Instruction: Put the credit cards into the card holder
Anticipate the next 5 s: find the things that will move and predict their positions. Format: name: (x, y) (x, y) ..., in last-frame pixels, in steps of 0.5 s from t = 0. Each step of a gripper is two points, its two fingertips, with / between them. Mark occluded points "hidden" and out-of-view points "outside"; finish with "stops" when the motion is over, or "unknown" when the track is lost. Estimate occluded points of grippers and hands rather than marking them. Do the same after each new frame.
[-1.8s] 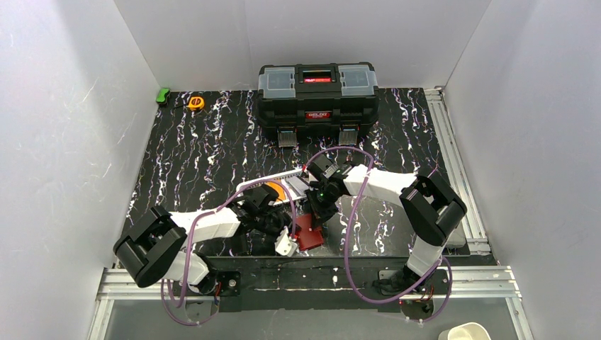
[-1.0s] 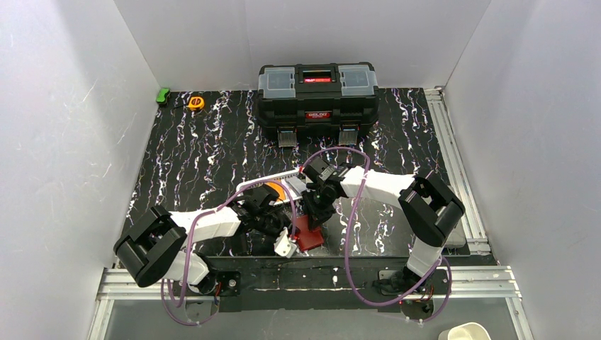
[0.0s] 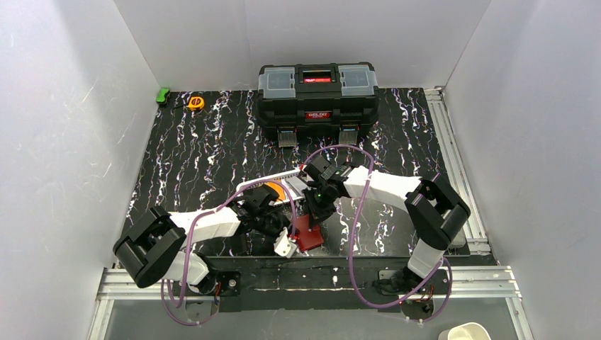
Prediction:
right gripper: (310, 223)/(315, 225) (310, 223)/(314, 226) (309, 223)/(313, 226) (308, 224)/(312, 227) (306, 225)/(311, 227) (305, 225)/(310, 228) (301, 226)/(306, 229) (297, 226)/(303, 230) (300, 227)/(305, 231) (305, 228)/(309, 232) (309, 229)/(312, 233)

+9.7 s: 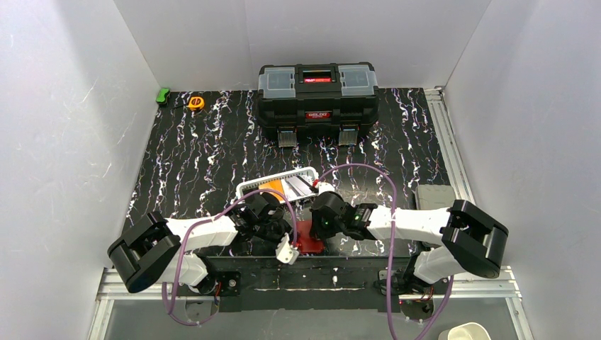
left gripper: (294, 239)/(298, 231) (294, 239)/(298, 231) (294, 239)/(298, 231) (294, 239)/(298, 231) (294, 239)/(298, 231) (294, 239)/(298, 231) (294, 239)/(298, 231) (294, 239)/(298, 231) (294, 239)/(298, 232) (293, 237)/(297, 229) (285, 235)/(292, 220)
right gripper: (311, 234)/(315, 239) (311, 233)/(315, 238) (312, 233)/(316, 238) (311, 232)/(315, 237) (310, 231)/(314, 236) (311, 232)/(314, 237) (309, 232)/(313, 237) (308, 232)/(312, 237) (310, 236)/(313, 240) (308, 232)/(312, 237) (324, 209)/(325, 217)

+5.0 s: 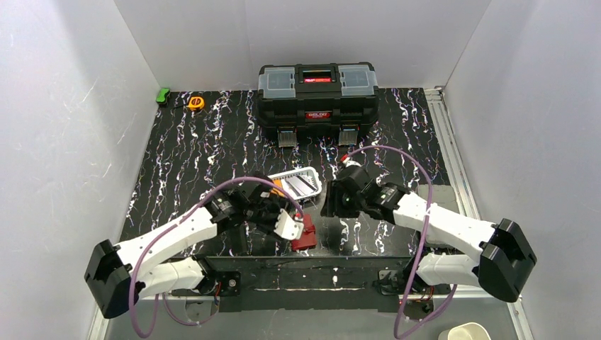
left gripper: (285, 235)/(292, 220) (249, 202)/(259, 188) (249, 216)/(265, 199) (258, 219)/(269, 205) (263, 218)/(273, 207) (271, 220)/(280, 212) (285, 228)/(290, 221) (297, 230)/(301, 222) (299, 232)/(304, 224) stops
right gripper: (324, 209)/(325, 217) (330, 190)/(323, 208) (306, 207)/(308, 219) (295, 223)/(301, 228) (298, 226)/(304, 230) (303, 226)/(308, 230) (310, 222)/(315, 226) (318, 221)/(323, 224) (316, 223)/(321, 226) stops

